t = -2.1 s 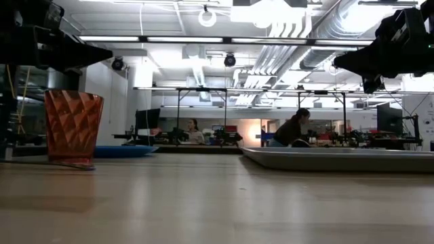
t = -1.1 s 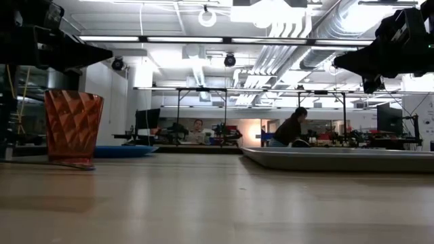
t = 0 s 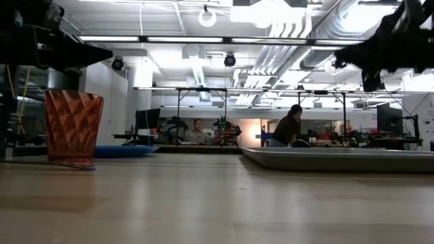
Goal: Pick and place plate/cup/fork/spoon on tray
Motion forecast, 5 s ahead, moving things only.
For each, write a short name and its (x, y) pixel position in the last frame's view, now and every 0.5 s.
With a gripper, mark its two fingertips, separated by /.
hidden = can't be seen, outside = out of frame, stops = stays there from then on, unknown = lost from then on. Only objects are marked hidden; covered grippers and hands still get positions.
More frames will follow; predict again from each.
metal spoon with wooden handle: hidden hidden hidden hidden hidden hidden hidden (357, 10) (257, 11) (230, 4) hidden
robot's left gripper: (113, 55)/(113, 55) (113, 55)/(113, 55) (113, 55)/(113, 55) (113, 55)/(113, 55) (113, 55)/(113, 55) (113, 55)/(113, 55) (113, 55)/(113, 55) (113, 55)/(113, 55) (114, 55)/(114, 56) (107, 35)/(107, 34) (131, 7)/(131, 7)
robot's right gripper: (334, 51)/(334, 51) (331, 1)/(330, 4) outside outside outside outside outside (345, 9)/(345, 10) outside outside outside

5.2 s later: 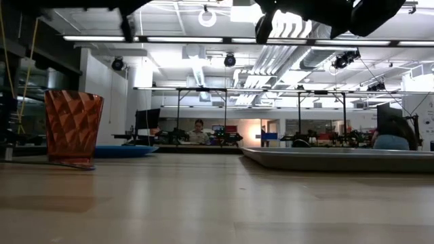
metal spoon with wooden handle: hidden hidden hidden hidden (219, 5) (202, 13) (195, 9) (200, 11) (207, 10) (227, 9) (248, 12)
robot's left gripper: outside outside (226, 8)/outside (234, 10)/outside (231, 6)/(231, 3) (206, 25)/(206, 23) (202, 21)/(202, 19) (209, 22)/(210, 20) (212, 18)/(212, 16) (234, 17)/(234, 14) (260, 12)/(260, 9)
robot's right gripper: outside outside outside outside outside outside/(258, 15) outside/(272, 16) (271, 1)/(271, 19) (271, 1)/(271, 19) outside/(253, 10) (237, 2)/(237, 21)

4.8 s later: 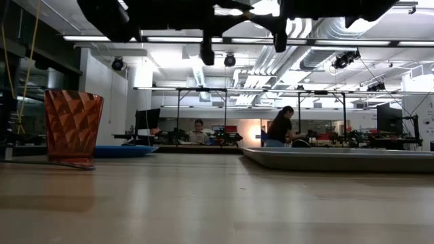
metal spoon with wooden handle: (246, 11) (250, 14) (248, 8) (303, 51) (308, 108) (319, 134) (318, 141) hidden hidden hidden hidden
robot's left gripper: (253, 13)/(253, 10) (258, 16)/(258, 13) (261, 15)/(262, 4) outside outside outside outside outside outside outside outside
robot's right gripper: outside/(239, 16) (237, 2)/(237, 15) (243, 4)/(243, 5) (308, 58)/(309, 59) (320, 115)/(320, 115) (334, 135)/(334, 136) (326, 144)/(327, 145) (324, 146)/(324, 148) (323, 148)/(324, 149) (304, 127)/(305, 128) (321, 152)/(321, 152)

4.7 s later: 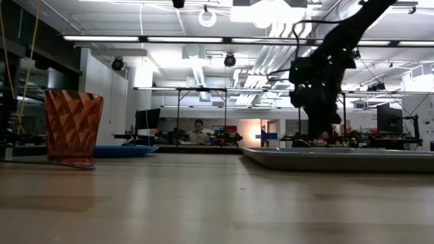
robot's right gripper: (311, 140)/(311, 141) (321, 151)/(321, 151) (315, 150)/(315, 150) (327, 152)/(327, 152) (316, 145)/(316, 145) (316, 155)/(316, 155) (312, 156)/(312, 156) (311, 156)/(311, 156) (306, 153)/(306, 153) (301, 155)/(301, 155) (291, 151)/(291, 151)

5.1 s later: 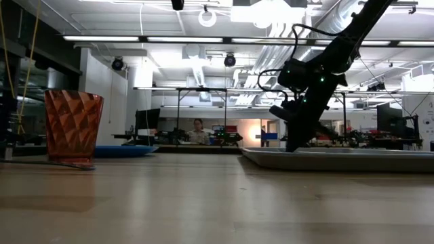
robot's left gripper: outside outside outside outside outside outside outside (163, 8)/outside outside outside outside
robot's right gripper: (287, 152)/(287, 152) (281, 154)/(281, 154) (317, 144)/(317, 144) (336, 151)/(336, 151) (334, 157)/(334, 157) (339, 157)/(339, 157) (335, 146)/(335, 146) (244, 76)/(244, 76) (169, 96)/(179, 110) (135, 136)/(150, 150) (141, 115)/(156, 127)

